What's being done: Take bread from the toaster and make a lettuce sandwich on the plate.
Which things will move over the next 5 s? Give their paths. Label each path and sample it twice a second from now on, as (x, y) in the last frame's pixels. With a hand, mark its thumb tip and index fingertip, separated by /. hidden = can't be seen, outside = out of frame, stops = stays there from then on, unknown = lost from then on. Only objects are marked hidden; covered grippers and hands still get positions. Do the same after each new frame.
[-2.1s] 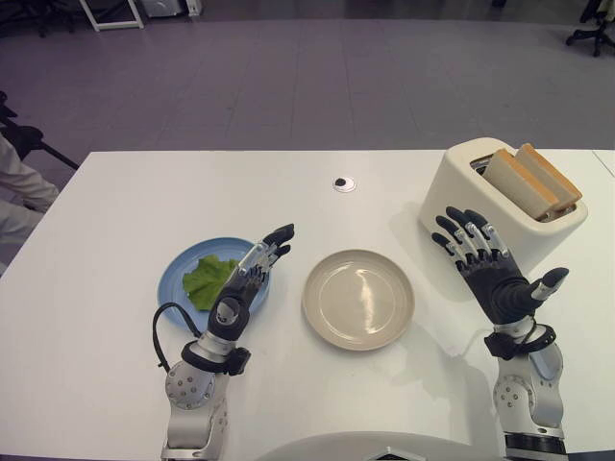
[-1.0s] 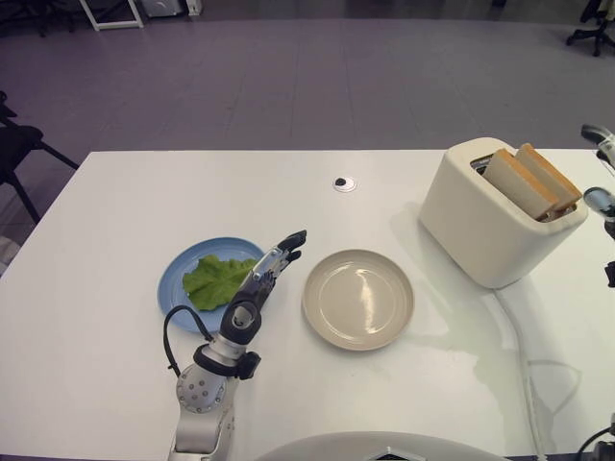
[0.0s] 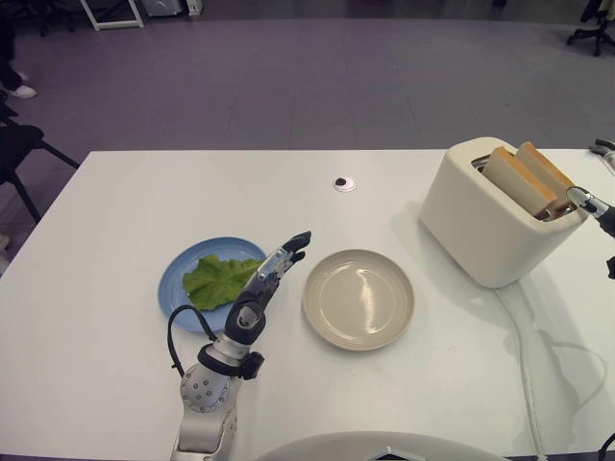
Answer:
bread slice: (541, 183) (541, 183) (540, 185) (489, 190) (424, 195) (386, 238) (355, 291) (355, 296) (357, 301) (359, 305) (359, 306)
left robot hand: (247, 312)/(310, 233) (247, 312)/(310, 233) (248, 314)/(312, 233) (243, 312)/(308, 231) (238, 310)/(303, 227) (234, 312)/(300, 227) (232, 315)/(298, 228) (210, 281)/(235, 216) (210, 285)/(221, 233) (216, 298)/(219, 256) (207, 295)/(222, 256)
right robot hand: (569, 191)/(590, 148) (564, 199)/(583, 159) (557, 203)/(566, 177) (512, 203)/(513, 174) (458, 202)/(450, 165) (415, 274)/(394, 225) (375, 365)/(340, 303) (385, 367)/(350, 312) (391, 359)/(352, 300) (395, 350)/(353, 282) (395, 348)/(354, 278)

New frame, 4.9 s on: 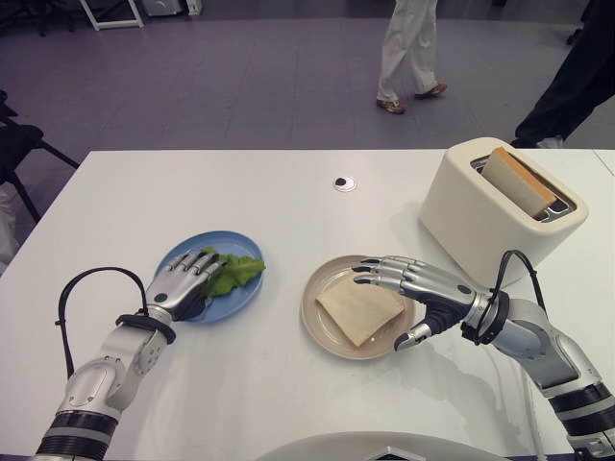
green lettuce leaf: (220, 274) (214, 263) (213, 275) (213, 275) (213, 274) (210, 260) (207, 238) (314, 271) (359, 288) stops
left robot hand: (209, 300)/(225, 261) (196, 278)/(209, 234) (212, 281)/(213, 238) (224, 287)/(210, 242) (225, 288)/(212, 253) (217, 274)/(213, 247) (208, 253)/(210, 226) (312, 279)/(322, 259) (359, 307)/(368, 271) (369, 334)/(372, 271) (328, 314)/(330, 249)
right robot hand: (395, 349)/(354, 279) (395, 344)/(355, 275) (397, 335)/(358, 266) (396, 335)/(358, 267) (395, 336)/(358, 269) (397, 331)/(362, 264) (401, 324)/(367, 255) (432, 275)/(411, 206) (441, 259)/(423, 190) (434, 266)/(414, 196) (510, 206)/(514, 124)

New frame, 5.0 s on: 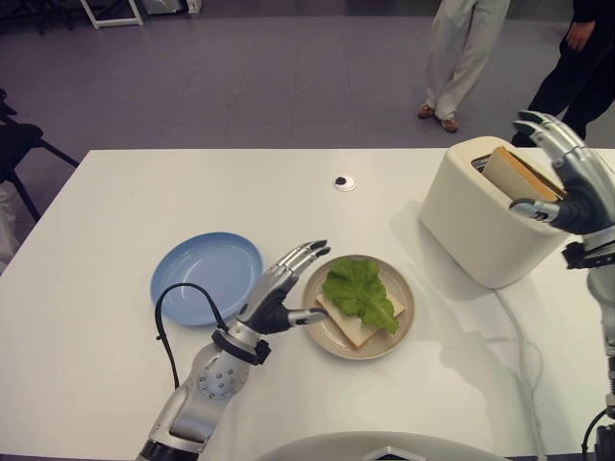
bread slice: (359, 306) (359, 306) (359, 306) (359, 306) (359, 306) (361, 323) (361, 328) (361, 328) (361, 328) (356, 299) (350, 263)
bread slice: (515, 187) (516, 187) (526, 173) (450, 189) (361, 241) (360, 299) (353, 312) (350, 311) (350, 310) (346, 282) (341, 246)
green lettuce leaf: (359, 293) (359, 293) (359, 293) (359, 293) (359, 294) (361, 311) (360, 316) (359, 316) (359, 316) (355, 288) (350, 254)
beige plate: (357, 307) (357, 307) (357, 307) (357, 307) (357, 307) (358, 319) (359, 322) (359, 323) (359, 323) (355, 294) (350, 259)
left robot hand: (328, 314)/(330, 249) (304, 303)/(318, 243) (307, 305)/(319, 245) (301, 301)/(312, 242) (300, 299)/(312, 243) (304, 303)/(316, 245) (336, 337)/(346, 273) (322, 364)/(337, 289) (305, 408)/(314, 385) (309, 375)/(314, 367) (317, 322)/(319, 315)
right robot hand: (510, 206)/(514, 124) (516, 200)/(535, 175) (539, 180)/(557, 157) (477, 186)/(488, 154) (374, 240)/(376, 215) (382, 319)/(369, 291) (393, 371)/(352, 313) (445, 374)/(384, 306) (429, 408)/(409, 386) (404, 378)/(398, 368) (382, 329)/(379, 319)

